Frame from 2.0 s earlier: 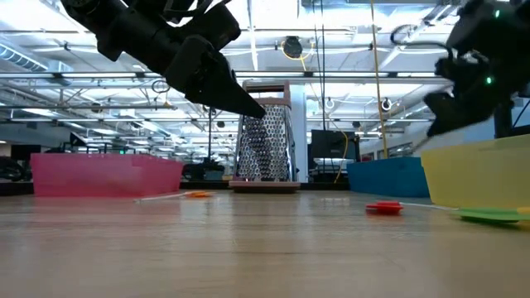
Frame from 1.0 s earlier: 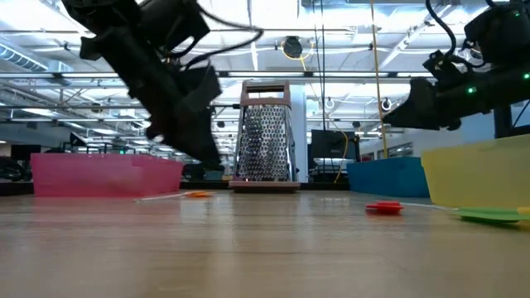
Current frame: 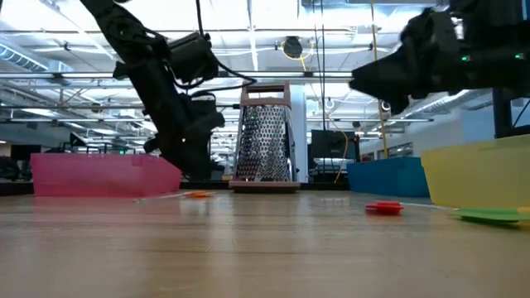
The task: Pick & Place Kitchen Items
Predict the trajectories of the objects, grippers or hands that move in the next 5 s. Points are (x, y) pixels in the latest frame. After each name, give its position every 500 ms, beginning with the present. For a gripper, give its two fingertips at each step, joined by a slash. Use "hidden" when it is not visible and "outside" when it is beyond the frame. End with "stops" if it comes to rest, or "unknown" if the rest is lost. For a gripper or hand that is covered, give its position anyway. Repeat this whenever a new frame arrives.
orange spatula with clear handle: (176, 196) (172, 193) (171, 192) (167, 182) (207, 138) (203, 138) (206, 133) (210, 129) (253, 122) (405, 85) (518, 112)
pink plastic bin: (107, 175) (121, 170) (119, 174) stops
robot's left gripper: (200, 178)/(209, 177) (193, 204)/(201, 205) (198, 192)/(198, 192) (204, 176)/(204, 176) (250, 96)/(250, 96) (240, 91)/(240, 91) (242, 82)/(242, 82) (248, 77)/(248, 76) (239, 92)/(241, 89) (227, 110)/(228, 107) (225, 112)/(227, 109)
robot's right gripper: (352, 75)/(349, 84) (299, 74)/(299, 83) (295, 72)/(296, 82) (298, 65)/(298, 77) (279, 107)/(282, 118) (255, 87)/(258, 99) (256, 81)/(258, 93) (256, 86)/(256, 86) (272, 84)/(272, 84) (411, 20)/(411, 20) outside

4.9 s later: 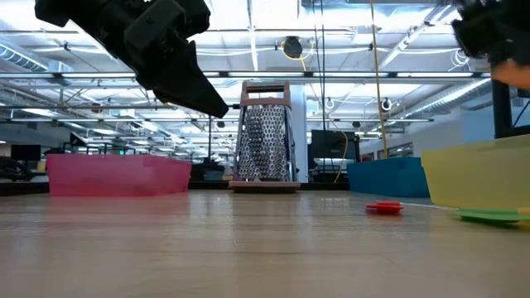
red spatula with clear handle: (402, 207) (402, 207) (402, 207) (402, 207) (402, 207) (402, 207) (402, 207) (402, 207) (402, 207) (390, 206) (370, 186)
green spatula with clear handle: (495, 215) (495, 215) (495, 215) (491, 216) (488, 216) (487, 216) (487, 216) (486, 216) (485, 216) (461, 216) (432, 215)
yellow spatula with clear handle: (525, 213) (525, 213) (525, 213) (523, 215) (521, 215) (521, 215) (521, 215) (520, 215) (520, 216) (507, 216) (490, 216)
yellow plastic bin: (480, 174) (480, 172) (479, 170) (473, 172) stops
robot's left gripper: (225, 112)/(227, 109) (225, 112)/(227, 109) (227, 113)/(228, 111) (230, 116)/(232, 114) (251, 99)/(252, 94) (280, 104)/(281, 97) (230, 127)/(230, 123) (149, 63)/(148, 61) (136, 64)/(137, 63) stops
robot's right gripper: (527, 59)/(527, 59) outside outside outside (430, 47)/(426, 60) (381, 47)/(378, 56) outside (308, 76)/(297, 81) (406, 182)/(367, 181) (384, 209)/(357, 203) (371, 201)/(369, 200)

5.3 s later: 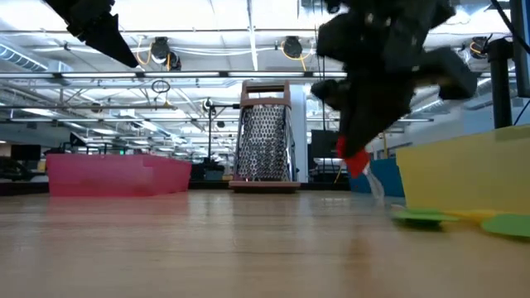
red spatula with clear handle: (362, 167) (409, 153) (456, 139) (484, 130) hidden hidden hidden hidden hidden hidden hidden
green spatula with clear handle: (513, 225) (513, 225) (513, 225) (513, 225) (513, 225) (513, 225) (513, 225) (513, 225) (514, 227) (512, 236) (497, 261)
yellow spatula with clear handle: (484, 216) (484, 216) (484, 216) (484, 216) (484, 216) (484, 216) (484, 216) (484, 216) (488, 218) (493, 219) (503, 219)
yellow plastic bin: (468, 172) (468, 172) (468, 172) (468, 172) (468, 172) (468, 172) (468, 172) (468, 172) (472, 174) (477, 176) (484, 176)
robot's right gripper: (345, 148)/(345, 148) (348, 3)/(348, 4) (406, 39)/(406, 41) (461, 146)/(462, 147) (444, 102)/(442, 115) outside/(353, 10) (331, 89)/(321, 92) (405, 152)/(364, 149) (444, 188)/(387, 184) (465, 208)/(415, 202) (432, 150)/(393, 147)

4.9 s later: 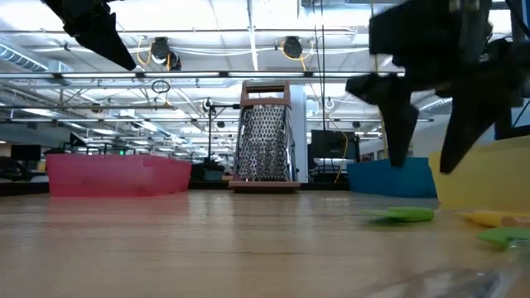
green spatula with clear handle: (421, 214) (421, 214) (422, 214) (419, 208) (416, 204) (370, 98) (444, 99) (509, 123) hidden hidden hidden
robot's left gripper: (134, 69)/(135, 68) (134, 69)/(135, 68) (135, 72)/(136, 71) (137, 79)/(137, 79) stops
robot's right gripper: (444, 166)/(402, 162) (393, 138)/(355, 145) (401, 198)/(371, 198) (423, 210)/(394, 209) (414, 217)/(409, 217) (337, 93)/(335, 94) (391, 66)/(392, 68) outside outside outside (457, 64)/(454, 72)

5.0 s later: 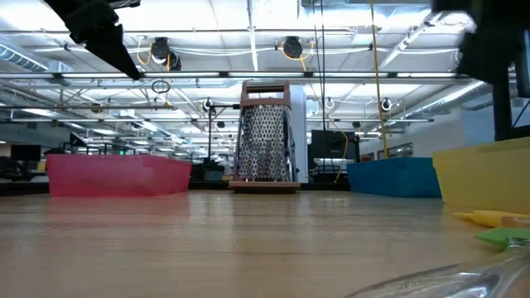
green spatula with clear handle: (489, 263) (489, 263) (489, 263) (492, 263) (503, 258) (482, 246) (464, 240) stops
yellow spatula with clear handle: (502, 219) (502, 219) (502, 219) (503, 219) (481, 215) (422, 212) (393, 213) stops
robot's left gripper: (140, 78)/(140, 79) (140, 78)/(140, 78) (140, 78)/(142, 77) (152, 68)/(154, 67) stops
robot's right gripper: (457, 64)/(454, 72) outside (369, 9)/(336, 20) (524, 183)/(459, 182) (514, 213)/(452, 202) (412, 201)/(384, 192) (392, 184)/(386, 183) (345, 104)/(347, 112) (350, 148)/(372, 160) (373, 198)/(400, 205) (362, 173)/(391, 186)

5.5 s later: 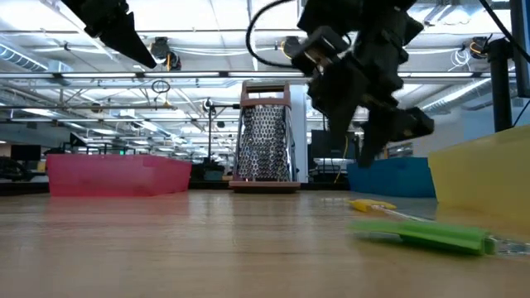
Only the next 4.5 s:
yellow spatula with clear handle: (393, 213) (393, 213) (393, 213) (393, 213) (393, 213) (393, 213) (414, 208) (414, 209) stops
robot's left gripper: (155, 67)/(156, 66) (155, 67)/(156, 67) (155, 67)/(156, 67) (155, 67)/(156, 67) (155, 67)/(155, 67) (155, 68)/(155, 67) (155, 67)/(155, 67) (155, 68)/(155, 67) (155, 69)/(155, 69) (163, 93)/(163, 94)
robot's right gripper: (340, 144)/(364, 160) (367, 176)/(391, 186) (378, 158)/(398, 167) (352, 175)/(364, 181) (362, 193)/(375, 197) (367, 195)/(380, 200) (370, 201)/(371, 201) (357, 175)/(357, 175) (352, 153)/(352, 153) (341, 149)/(341, 149)

